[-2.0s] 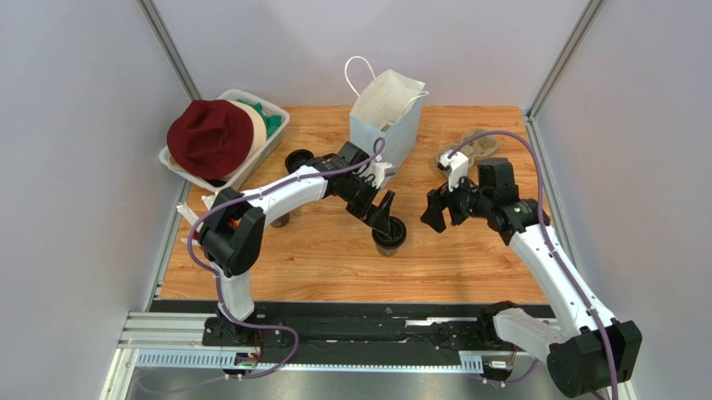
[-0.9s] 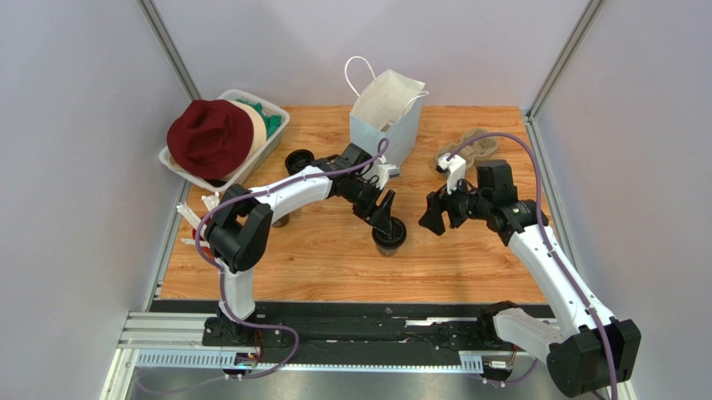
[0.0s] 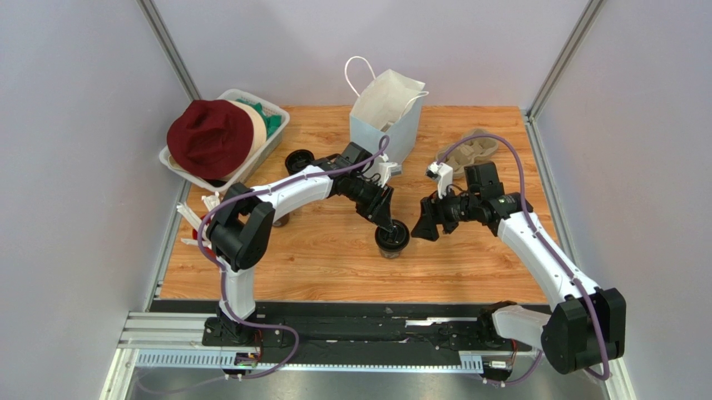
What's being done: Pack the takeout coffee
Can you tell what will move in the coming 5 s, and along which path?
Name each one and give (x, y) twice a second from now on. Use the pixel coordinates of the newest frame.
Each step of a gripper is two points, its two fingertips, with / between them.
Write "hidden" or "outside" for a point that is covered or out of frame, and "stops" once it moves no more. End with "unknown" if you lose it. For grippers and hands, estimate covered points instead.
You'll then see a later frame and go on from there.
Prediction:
robot's right gripper: (412, 234)/(424, 223) (406, 238)/(418, 230) (405, 238)/(412, 234) (406, 238)/(411, 237) (405, 238)/(408, 238) (406, 219)/(409, 219) (402, 222)/(406, 222) (401, 223)/(405, 223) (400, 225)/(404, 224) (399, 225)/(406, 222) (409, 215)/(421, 205)

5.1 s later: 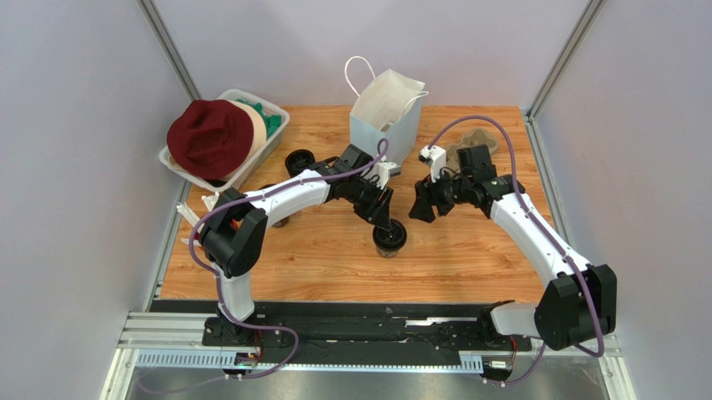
robot's left gripper: (383, 224)/(390, 229) (380, 221)/(391, 229) (377, 213)/(393, 228) (360, 183)/(376, 197) (321, 171)/(339, 187) (309, 177)/(327, 192) stops
robot's right gripper: (410, 215)/(421, 204) (409, 235)/(422, 218) (401, 245)/(413, 223) (396, 249)/(407, 220) (386, 248)/(395, 220) (382, 250)/(390, 222) (382, 249)/(390, 221) (381, 247)/(390, 217) (382, 249)/(390, 220) (382, 249)/(389, 222) (380, 250)/(386, 225)

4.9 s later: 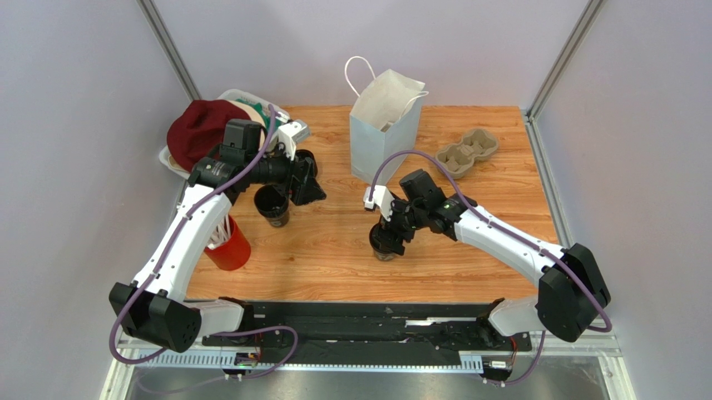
robot's left gripper: (308, 180)/(325, 195) (307, 179)/(325, 195) (310, 184)/(326, 199) (339, 213)/(353, 224) (348, 214)/(364, 223) (351, 215)/(368, 225) (352, 216)/(368, 227) (353, 215)/(369, 226) (356, 214)/(370, 228) (354, 224)/(367, 237) (351, 224)/(363, 235)

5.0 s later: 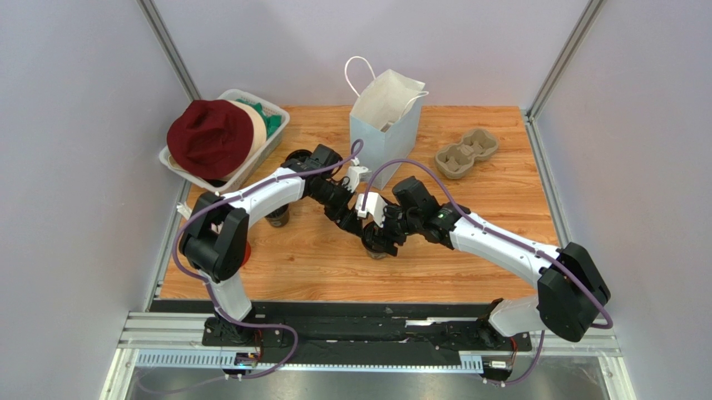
dark coffee cup with black lid: (377, 240) (377, 240) (377, 240) (377, 240) (379, 240) (381, 240) (382, 240) (382, 240) (387, 239) (394, 238) (409, 230)
robot's left gripper: (351, 224)/(362, 235) (350, 224)/(362, 235) (353, 226)/(364, 237) (353, 228)/(364, 238) (354, 226)/(366, 238) (351, 213)/(363, 228) (332, 176)/(346, 194) (310, 185)/(327, 206) stops
robot's right gripper: (375, 249)/(380, 226) (375, 249)/(380, 226) (375, 249)/(380, 226) (375, 249)/(380, 226) (377, 250)/(381, 227) (378, 249)/(383, 226) (380, 248)/(385, 225) (380, 246)/(386, 224) (384, 246)/(391, 223) (392, 244)/(400, 222) (403, 234)/(416, 214)

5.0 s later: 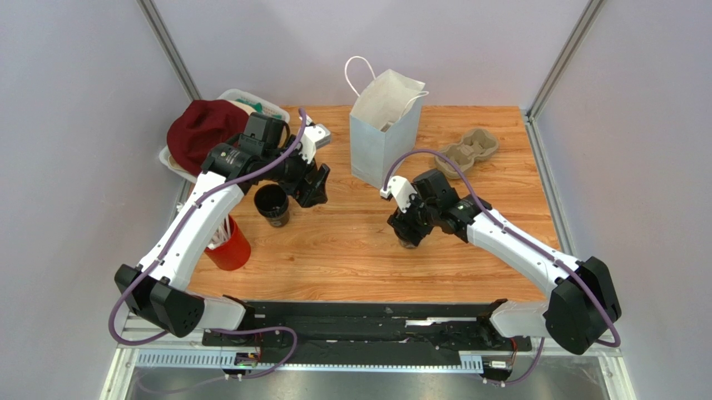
robot's left gripper: (308, 180)/(327, 200) (308, 180)/(327, 200) (308, 180)/(327, 200) (308, 180)/(327, 200) (308, 180)/(327, 200) (309, 181)/(328, 201) (310, 182)/(329, 201) (310, 182)/(329, 201) (319, 187)/(336, 207) (346, 211)/(361, 226) (354, 209)/(368, 225)
robot's right gripper: (403, 235)/(415, 215) (410, 227)/(426, 209) (407, 226)/(422, 209) (406, 228)/(426, 206) (407, 227)/(428, 204) (408, 229)/(428, 205) (410, 223)/(431, 198) (407, 230)/(423, 209) (407, 230)/(426, 205) (410, 233)/(420, 219) (418, 240)/(425, 221)

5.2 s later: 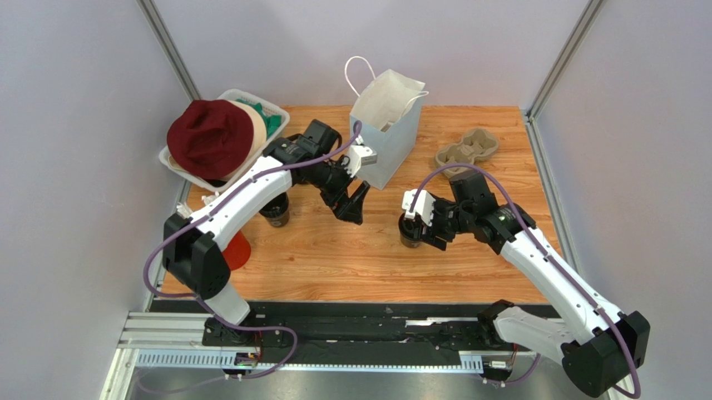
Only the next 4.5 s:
robot's left gripper: (348, 202)/(361, 221) (307, 192)/(323, 212) (298, 196)/(315, 217) (297, 194)/(314, 214) (296, 192)/(314, 212) (293, 193)/(312, 214) (289, 190)/(310, 210) stops
robot's right gripper: (420, 239)/(423, 217) (416, 243)/(417, 224) (415, 240)/(415, 226) (415, 240)/(415, 232) (416, 242)/(416, 226) (404, 210)/(422, 182) (405, 212)/(431, 195) (402, 224)/(431, 213) (400, 229)/(429, 219) (397, 223)/(425, 213)

